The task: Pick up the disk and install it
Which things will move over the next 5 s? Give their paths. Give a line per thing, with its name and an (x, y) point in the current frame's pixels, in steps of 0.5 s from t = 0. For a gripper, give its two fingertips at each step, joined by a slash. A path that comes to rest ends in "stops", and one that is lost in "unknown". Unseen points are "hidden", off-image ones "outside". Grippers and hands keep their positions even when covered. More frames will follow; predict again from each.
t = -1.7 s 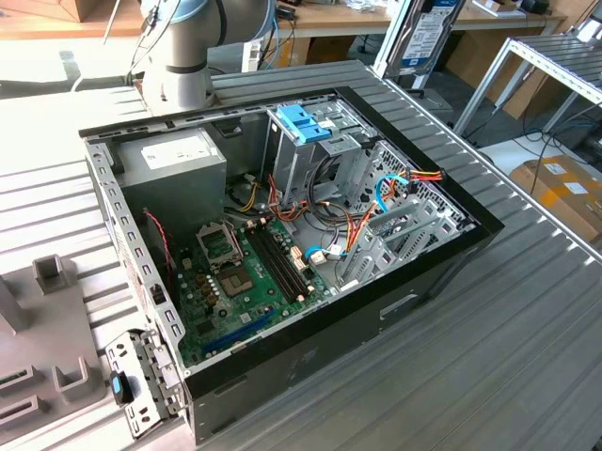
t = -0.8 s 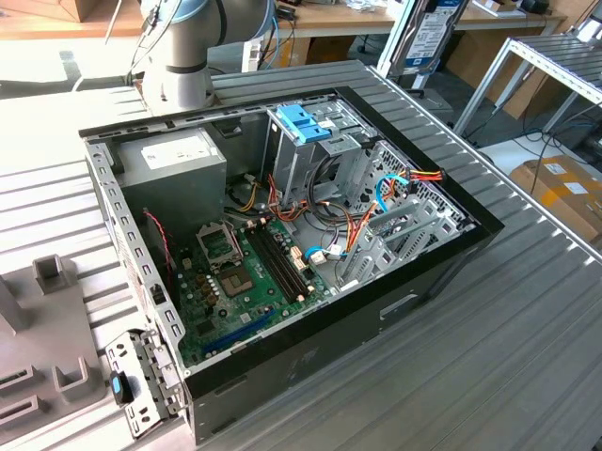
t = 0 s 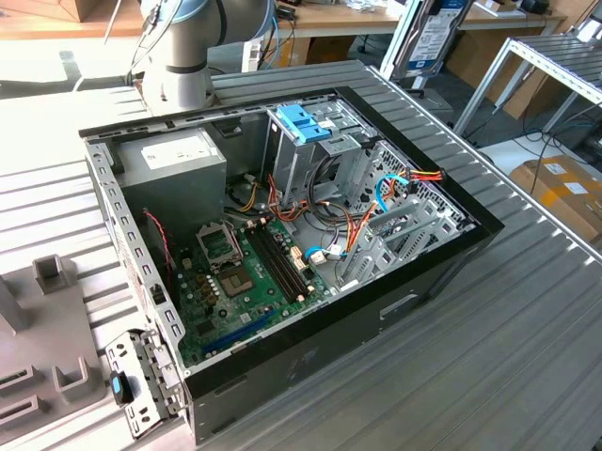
hard disk in blue caddy: (434, 23) (437, 25) (440, 28) (444, 30) (445, 31) (446, 32) (447, 33) (448, 34) (449, 34) (452, 36) (457, 41)
gripper: (417, 0)/(430, 10) (421, 3)/(435, 13) (425, 5)/(439, 16) (428, 7)/(442, 18) (428, 9)/(442, 19) (428, 10)/(442, 20) (429, 11)/(443, 22) (430, 12)/(444, 23) (431, 14)/(445, 25) (434, 16)/(448, 27) (439, 20)/(454, 31)

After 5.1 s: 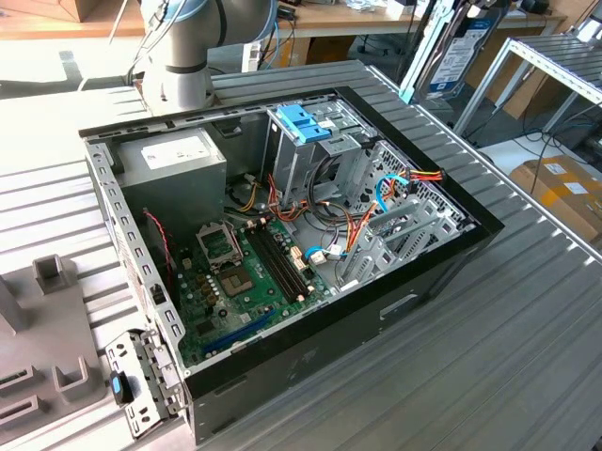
hard disk in blue caddy: (458, 41) (462, 44) (465, 46) (469, 48) (473, 51) (477, 54) (482, 57) (487, 60) (492, 63) (496, 66) (500, 69)
gripper: (440, 21)/(455, 32) (445, 23)/(460, 35) (449, 26)/(464, 38) (451, 28)/(467, 40) (456, 31)/(472, 43) (460, 33)/(476, 46) (464, 37)/(481, 49) (469, 40)/(486, 52) (474, 43)/(491, 56) (478, 46)/(495, 59) (483, 49)/(500, 62)

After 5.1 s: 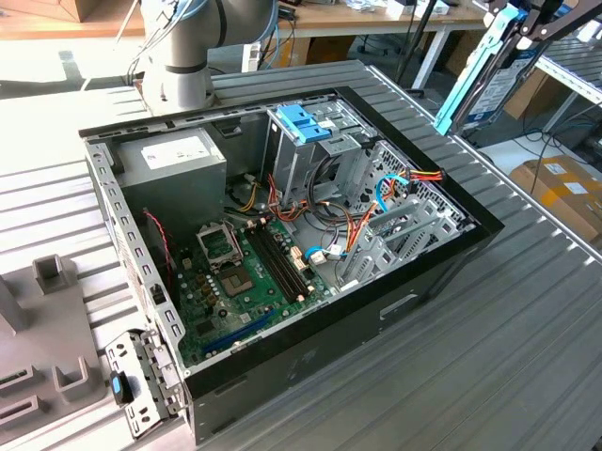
hard disk in blue caddy: (501, 70) (506, 73) (511, 76) (515, 79) (521, 83) (528, 88) (534, 93) (537, 96) (540, 99) (547, 104) (550, 106)
gripper: (484, 50)/(501, 63) (488, 52)/(505, 66) (493, 56)/(511, 70) (497, 59)/(515, 72) (503, 62)/(521, 77) (509, 67)/(528, 82) (516, 74)/(536, 88) (519, 77)/(539, 92) (522, 80)/(542, 95) (529, 84)/(549, 100) (531, 86)/(552, 102)

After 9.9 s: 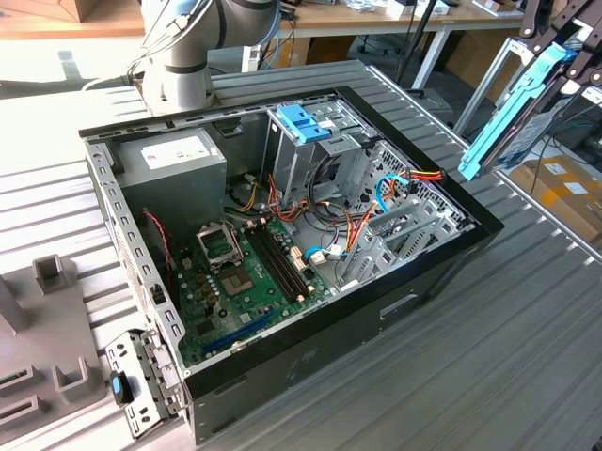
gripper: (519, 90)/(540, 106) (519, 90)/(540, 106) (517, 90)/(538, 107) (516, 91)/(537, 107) (514, 91)/(535, 108) (513, 91)/(534, 108) (511, 92)/(532, 109) stops

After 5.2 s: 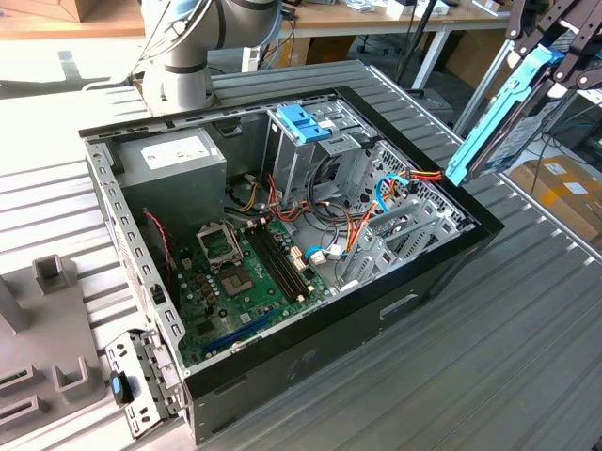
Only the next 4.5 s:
hard disk in blue caddy: (529, 113) (527, 113) (526, 113) (524, 114) (522, 114) (521, 114) (519, 115) (517, 115) stops
gripper: (506, 93)/(527, 110) (504, 94)/(525, 111) (502, 94)/(524, 111) (501, 95)/(522, 112) (499, 95)/(520, 113) (497, 96)/(519, 113) (496, 96)/(517, 114) (493, 97)/(514, 114) stops

